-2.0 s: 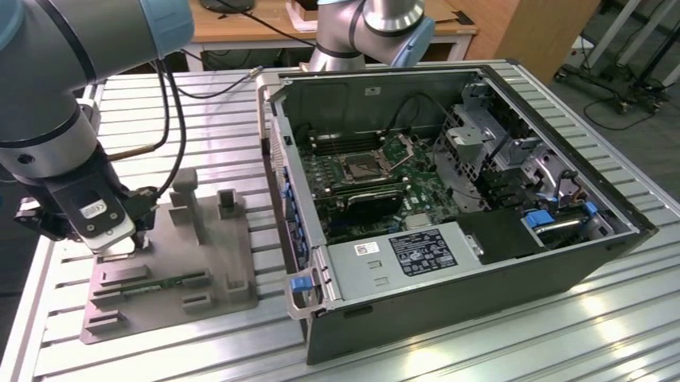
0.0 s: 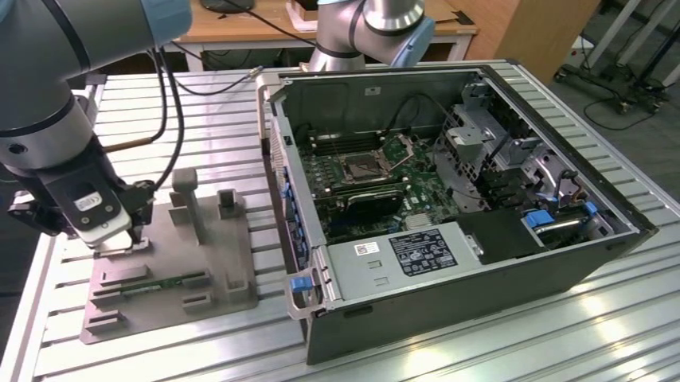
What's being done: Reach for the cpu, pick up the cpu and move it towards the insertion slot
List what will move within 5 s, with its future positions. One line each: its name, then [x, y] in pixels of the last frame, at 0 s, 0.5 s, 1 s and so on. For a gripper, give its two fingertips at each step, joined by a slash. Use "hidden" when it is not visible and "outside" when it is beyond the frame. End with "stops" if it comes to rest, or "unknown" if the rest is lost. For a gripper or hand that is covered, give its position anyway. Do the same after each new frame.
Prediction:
silver square CPU: [113, 239] [112, 237] [112, 237] [110, 235] [109, 234] [109, 233] [108, 232] [108, 232] [107, 231] stops
gripper: [135, 236]/[97, 240] [134, 235]/[96, 239] [133, 234]/[95, 238] [133, 232]/[94, 237] [132, 232]/[94, 236] [132, 230]/[93, 235] [132, 230]/[93, 235] [132, 230]/[93, 235] [131, 229]/[92, 234] [130, 227]/[90, 231] [128, 224]/[89, 229]

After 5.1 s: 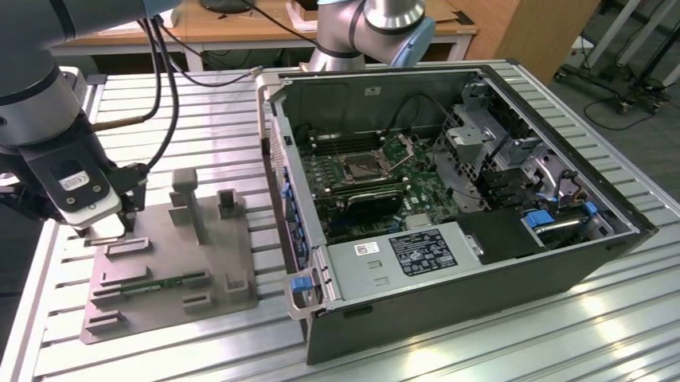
silver square CPU: [104, 227] [103, 225] [102, 223] [101, 221] [100, 219] [98, 218] [97, 216] stops
gripper: [128, 224]/[88, 228] [127, 222]/[87, 226] [126, 220]/[86, 224] [125, 218]/[85, 223] [124, 217]/[83, 221] [124, 215]/[82, 219] [123, 214]/[81, 218] stops

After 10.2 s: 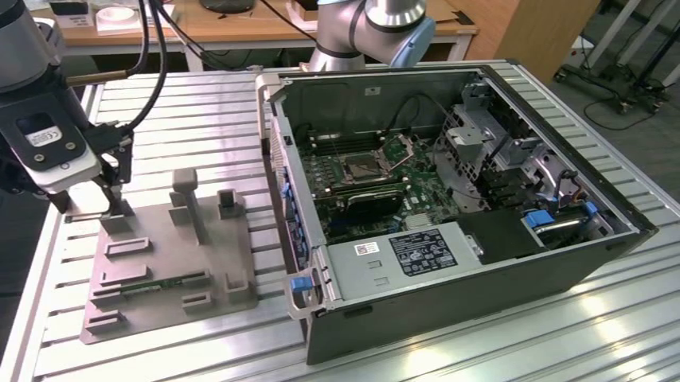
gripper: [115, 199]/[71, 204] [115, 199]/[71, 203] [114, 198]/[70, 202] [114, 197]/[70, 201] [113, 195]/[68, 199] [112, 193]/[67, 197] [111, 191]/[66, 196] stops

